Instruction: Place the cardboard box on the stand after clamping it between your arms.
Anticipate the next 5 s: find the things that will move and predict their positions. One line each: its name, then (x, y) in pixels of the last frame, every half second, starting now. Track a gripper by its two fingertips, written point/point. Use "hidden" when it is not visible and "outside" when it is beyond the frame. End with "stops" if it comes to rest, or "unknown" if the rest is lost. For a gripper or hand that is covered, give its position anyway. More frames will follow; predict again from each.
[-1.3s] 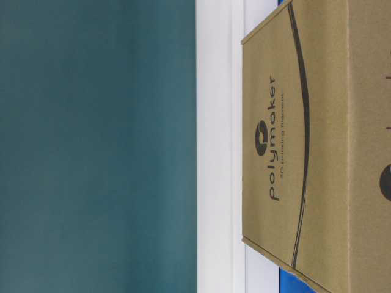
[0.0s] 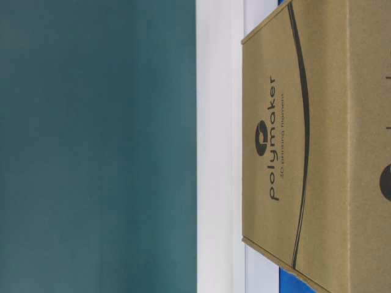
brown cardboard box: (330, 143) (330, 143) (330, 145) (330, 148) (300, 146) (195, 140) (121, 138) (148, 136) (158, 136) (159, 139) (170, 142)
left gripper: outside outside outside (307, 272)/(302, 266) (276, 270)/(272, 264) (182, 270)/(179, 264) (121, 265)/(118, 259) (146, 256)/(144, 251) (157, 249)/(155, 244) (159, 236)/(157, 232) (169, 229)/(167, 225)
right gripper: outside outside outside (314, 19)/(310, 26) (284, 20)/(280, 26) (193, 16)/(190, 22) (131, 16)/(128, 22) (154, 24)/(151, 30) (174, 28)/(171, 34) (183, 39)/(181, 45) (192, 59)/(190, 64)

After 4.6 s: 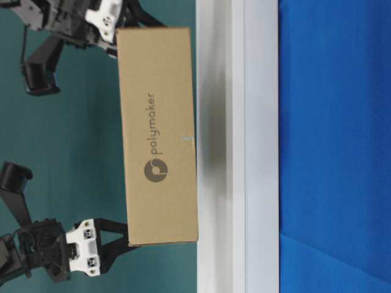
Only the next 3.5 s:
brown cardboard box: (159, 139) (173, 143) (187, 140) (193, 138) (196, 137) stops
left gripper: (159, 233)/(157, 229) (172, 228)/(170, 224) (182, 221)/(180, 217) (192, 222)/(190, 219) (188, 234)/(186, 230) (159, 256)/(153, 251) (111, 276)/(95, 272) (65, 275)/(59, 269)
right gripper: (185, 43)/(182, 48) (195, 62)/(192, 67) (209, 59)/(206, 63) (212, 58)/(210, 63) (203, 42)/(199, 49) (176, 15)/(171, 22) (149, 1)/(145, 7) outside

